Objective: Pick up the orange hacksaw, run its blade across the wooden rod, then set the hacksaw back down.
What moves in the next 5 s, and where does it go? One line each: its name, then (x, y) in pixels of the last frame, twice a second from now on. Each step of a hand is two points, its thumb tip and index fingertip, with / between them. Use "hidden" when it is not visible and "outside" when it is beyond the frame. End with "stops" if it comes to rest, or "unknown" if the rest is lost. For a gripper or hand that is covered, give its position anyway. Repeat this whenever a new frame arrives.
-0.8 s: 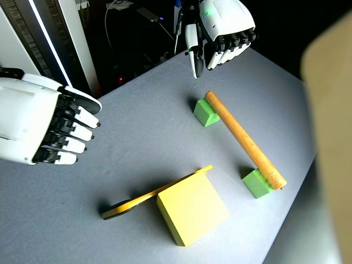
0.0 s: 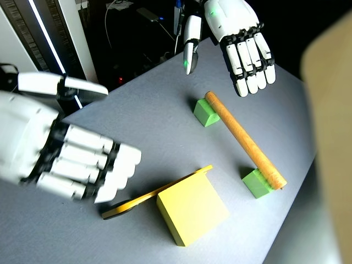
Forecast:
orange hacksaw: (155, 194) (155, 194) (155, 194) (155, 194) (155, 194) (155, 194) (155, 193) (155, 185) (163, 167) (193, 142) (228, 114)
left robot hand: (107, 93)/(140, 156) (113, 126)/(141, 183) (118, 160)/(143, 211) (123, 193)/(144, 238) (133, 191)/(152, 230) (140, 189)/(157, 226) (142, 191)/(152, 208) (140, 182)/(146, 191) (149, 159)/(158, 169) (186, 132)/(201, 144) (230, 104)/(252, 119)
right robot hand: (188, 74)/(243, 96) (184, 77)/(237, 98) (181, 80)/(231, 99) (178, 82)/(224, 100) (171, 83)/(214, 101) (167, 85)/(208, 104) (168, 86)/(207, 104) stops

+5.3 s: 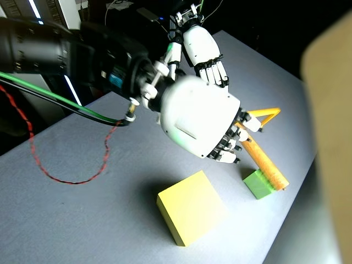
orange hacksaw: (233, 125) (240, 122) (230, 127) (227, 125) (220, 119) (184, 128) (150, 143) (143, 158) (147, 166) (152, 174) (153, 175)
left robot hand: (238, 114)/(259, 129) (243, 112)/(261, 125) (234, 116)/(253, 131) (231, 115)/(249, 129) (229, 108)/(248, 122) (189, 111)/(211, 129) (145, 130)/(158, 145) (132, 152)/(139, 161) (129, 158)/(138, 179) (127, 158)/(142, 198) (131, 115)/(130, 174)
right robot hand: (171, 87)/(209, 106) (171, 88)/(209, 106) (171, 88)/(209, 106) (171, 88)/(209, 106) (171, 88)/(209, 106) (171, 89)/(210, 106) (171, 89)/(210, 107) (174, 87)/(214, 106) (176, 84)/(219, 105) (176, 79)/(223, 105) (177, 77)/(214, 91)

